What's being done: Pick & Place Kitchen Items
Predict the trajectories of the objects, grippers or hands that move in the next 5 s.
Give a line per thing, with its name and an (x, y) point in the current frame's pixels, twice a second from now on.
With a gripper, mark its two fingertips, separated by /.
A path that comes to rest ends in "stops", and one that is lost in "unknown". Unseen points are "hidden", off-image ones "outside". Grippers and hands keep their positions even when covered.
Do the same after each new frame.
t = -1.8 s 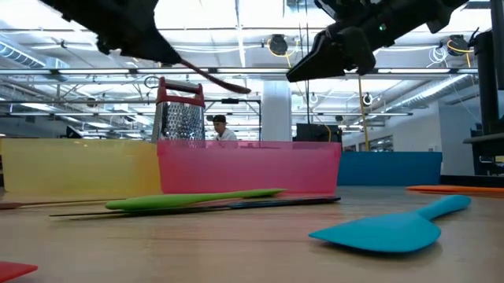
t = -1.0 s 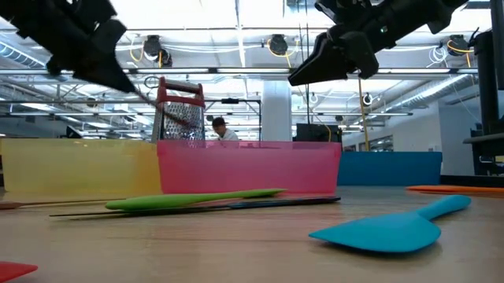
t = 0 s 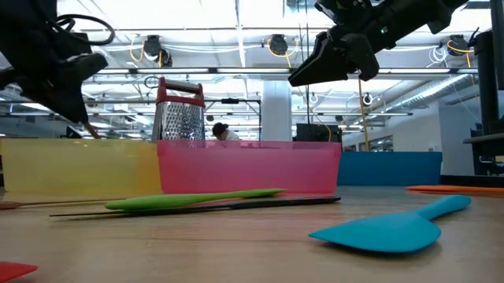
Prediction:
dark wooden spoon: (94, 134) (90, 148) (88, 156) (87, 160) (90, 161) hidden hidden hidden hidden hidden hidden
robot's left gripper: (77, 121)/(82, 121) (84, 136)/(92, 137) (88, 141)/(95, 142) (93, 141)/(107, 143) (78, 154)/(91, 156) (58, 147)/(68, 154) (79, 135)/(91, 141) (143, 86)/(153, 86) (150, 83)/(155, 72) (115, 117)/(111, 112) (68, 100)/(54, 88)
robot's right gripper: (294, 80)/(293, 78) (294, 80)/(293, 79) (294, 80)/(293, 78) (294, 80)/(293, 78) (294, 81)/(293, 78) (294, 81)/(293, 78) (294, 81)/(293, 78) (298, 86)/(296, 84) (302, 92)/(300, 89) (308, 102)/(305, 99) (313, 113)/(310, 110)

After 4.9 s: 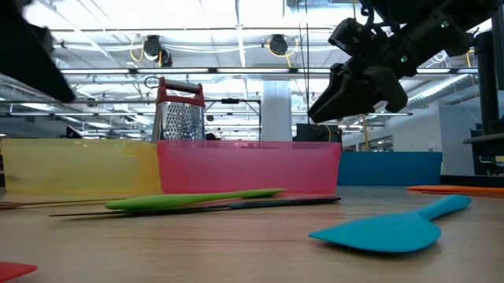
wooden knife: (35, 204) (35, 204) (35, 204) (39, 202) (43, 200) (46, 199) (46, 201) stops
green plastic knife: (194, 199) (194, 199) (194, 199) (194, 199) (194, 199) (195, 199) (197, 199) (199, 199) (201, 199) stops
robot's left gripper: (74, 100)/(63, 87) (34, 167)/(16, 172) outside (26, 216)/(21, 217) (67, 210)/(67, 210) (144, 202)/(145, 202) (157, 201)/(161, 203) (145, 156)/(146, 156) (97, 214)/(95, 219) (97, 232)/(96, 233) (108, 229)/(108, 229)
robot's right gripper: (314, 114)/(311, 111) (309, 106)/(307, 104) (309, 106)/(307, 104) (306, 96)/(302, 96) (306, 96)/(302, 96) (305, 96)/(302, 95) (305, 96)/(302, 95) (305, 95)/(302, 95) (301, 87)/(298, 88) (300, 85)/(297, 86) (305, 69)/(296, 73)

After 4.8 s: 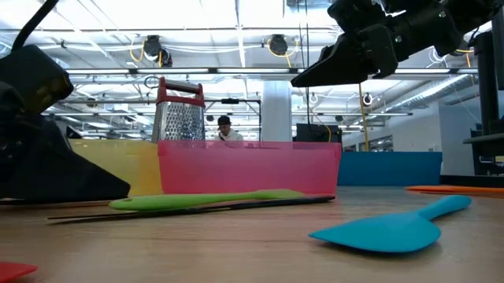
wooden knife: (44, 203) (44, 204) (49, 204) (60, 204) (79, 202) (108, 180) (139, 153) (169, 125) (186, 108) hidden hidden
robot's left gripper: (107, 227)/(107, 228) (113, 227)/(112, 229) (112, 233)/(108, 241) (114, 234)/(113, 237) (139, 209)/(138, 211) (151, 190)/(150, 192) (159, 168)/(159, 170) (197, 115)/(198, 115) (220, 124)/(221, 123) (222, 145)/(222, 144) (235, 164)/(236, 164)
robot's right gripper: (297, 79)/(295, 80) (293, 76)/(283, 80) (281, 70)/(272, 74) (278, 77)/(268, 81) (262, 112)/(251, 113) (262, 120)/(252, 120) (260, 101)/(250, 102) (284, 68)/(279, 67) (319, 57)/(313, 56) (329, 75)/(321, 73) (328, 73)/(321, 71)

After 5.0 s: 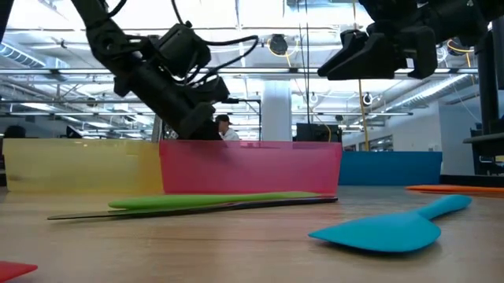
wood-handled table knife: (496, 195) (496, 195) (496, 195) (496, 195) (496, 195) (496, 195) (496, 195) (496, 195) (487, 195) (451, 194) (451, 194)
robot's left gripper: (235, 164)/(236, 164) (227, 171)/(228, 172) (228, 170)/(229, 172) (244, 136)/(245, 136) (246, 112)/(247, 112) (252, 97)/(255, 96) (256, 87)/(259, 85) stops
robot's right gripper: (328, 73)/(321, 71) (328, 73)/(321, 71) (328, 73)/(321, 73) (340, 91)/(334, 96) (369, 103)/(365, 110) (496, 143)/(486, 152) outside outside outside (498, 192)/(497, 191) outside

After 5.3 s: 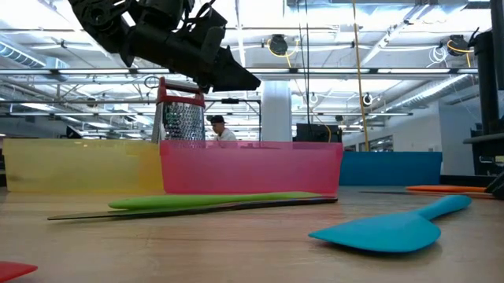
wood-handled table knife: (451, 194) (451, 194) (442, 194) (433, 192) (427, 189) (418, 177) (406, 164) (379, 148) (341, 129) (311, 115) hidden
robot's left gripper: (258, 87)/(260, 84) (258, 87)/(260, 83) (258, 87)/(260, 83) (258, 87)/(260, 83) (257, 87)/(260, 84) (257, 87)/(260, 84) (258, 87)/(260, 84) (258, 87)/(260, 84) (258, 87)/(260, 83) (252, 86)/(257, 84) (245, 88)/(251, 88)
robot's right gripper: outside/(498, 201) (485, 205)/(478, 202) (463, 205)/(462, 205) (452, 199)/(451, 199) (443, 185)/(442, 185) (425, 168)/(424, 168) (413, 162)/(412, 161) (391, 130)/(392, 129) (356, 111)/(356, 110) (302, 111)/(302, 110) (273, 140)/(272, 139)

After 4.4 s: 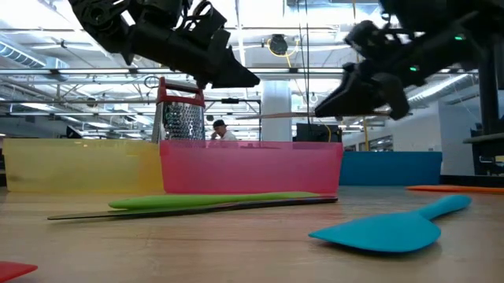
robot's left gripper: (256, 84)/(259, 82) (245, 88)/(251, 87) (245, 90)/(250, 89) (244, 92)/(249, 92) (244, 92)/(249, 92) (244, 92)/(249, 92) (245, 92)/(250, 91) (252, 77)/(257, 75) (253, 58)/(258, 55) (249, 49)/(254, 45) (252, 45)/(257, 41)
robot's right gripper: (314, 110)/(313, 110) (278, 137)/(278, 136) (261, 158)/(261, 157) (265, 164)/(264, 163) (271, 171)/(270, 171) (271, 172)/(270, 172) (266, 140)/(265, 141) (278, 105)/(276, 108) (292, 84)/(285, 87) (327, 90)/(309, 97) (326, 140)/(310, 147)

